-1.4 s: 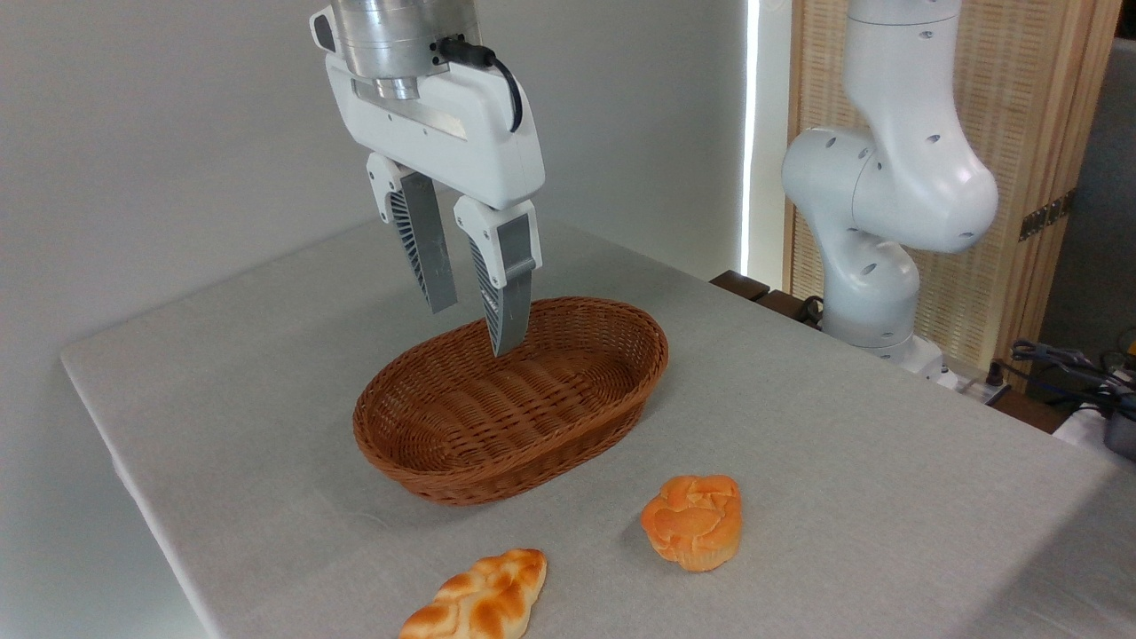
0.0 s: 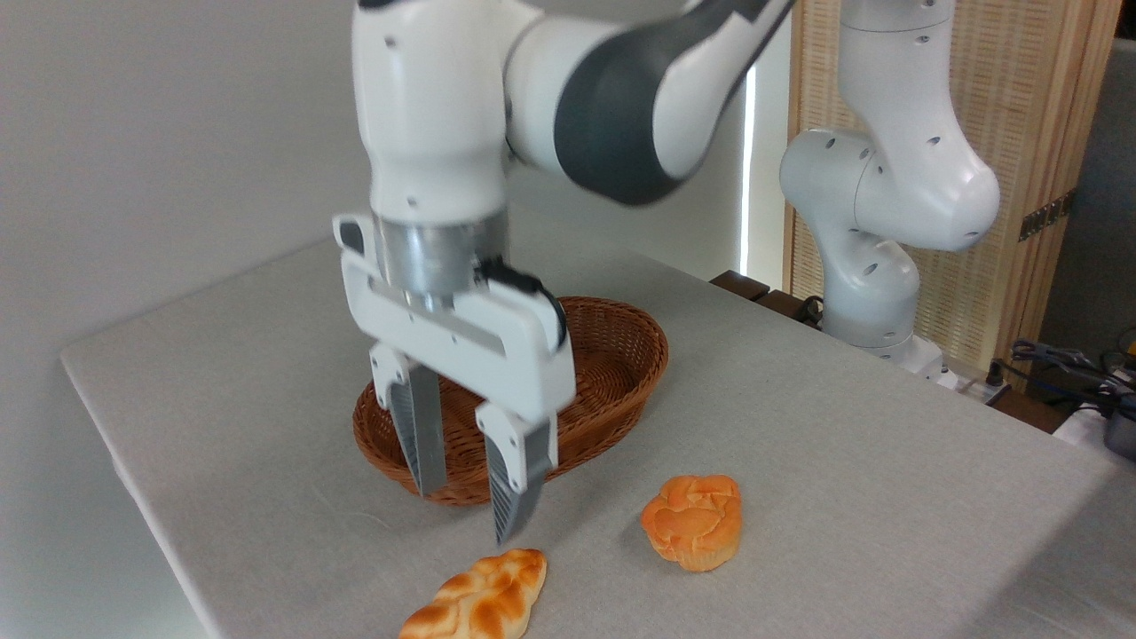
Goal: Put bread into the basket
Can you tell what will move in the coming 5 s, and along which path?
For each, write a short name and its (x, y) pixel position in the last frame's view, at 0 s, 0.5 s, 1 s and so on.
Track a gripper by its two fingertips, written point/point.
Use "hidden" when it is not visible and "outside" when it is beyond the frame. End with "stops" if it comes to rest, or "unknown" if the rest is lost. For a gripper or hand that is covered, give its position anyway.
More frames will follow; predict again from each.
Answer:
long braided bread: (472, 609) (472, 609) (472, 609) (472, 609) (470, 610) (463, 606) (476, 500) (502, 328) (501, 364) (499, 399) (499, 414)
robot gripper: (428, 495)/(502, 543) (431, 607)/(517, 637) (414, 600)/(502, 637) (415, 600)/(500, 637) (424, 603)/(497, 637) (435, 595)/(484, 629) (458, 484)/(490, 515) (490, 311)/(513, 335) (473, 331)/(499, 361) (456, 351)/(485, 387) (447, 345)/(483, 386)

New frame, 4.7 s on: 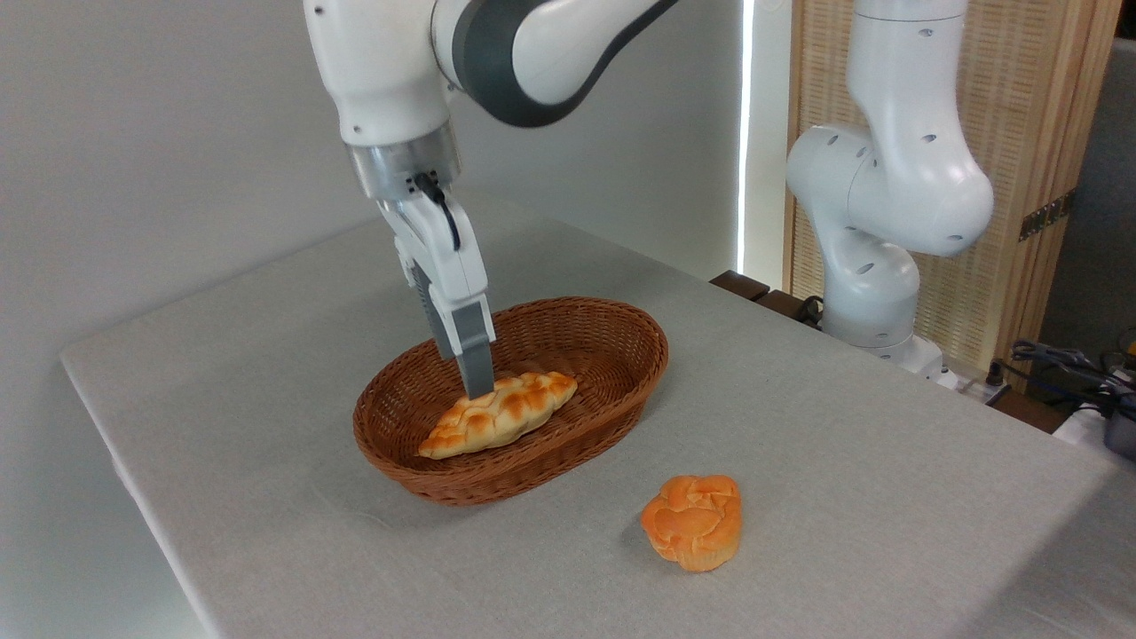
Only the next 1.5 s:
robot gripper: (449, 359)/(479, 398) (445, 336)/(486, 378) (441, 314)/(493, 358) (438, 296)/(499, 343)

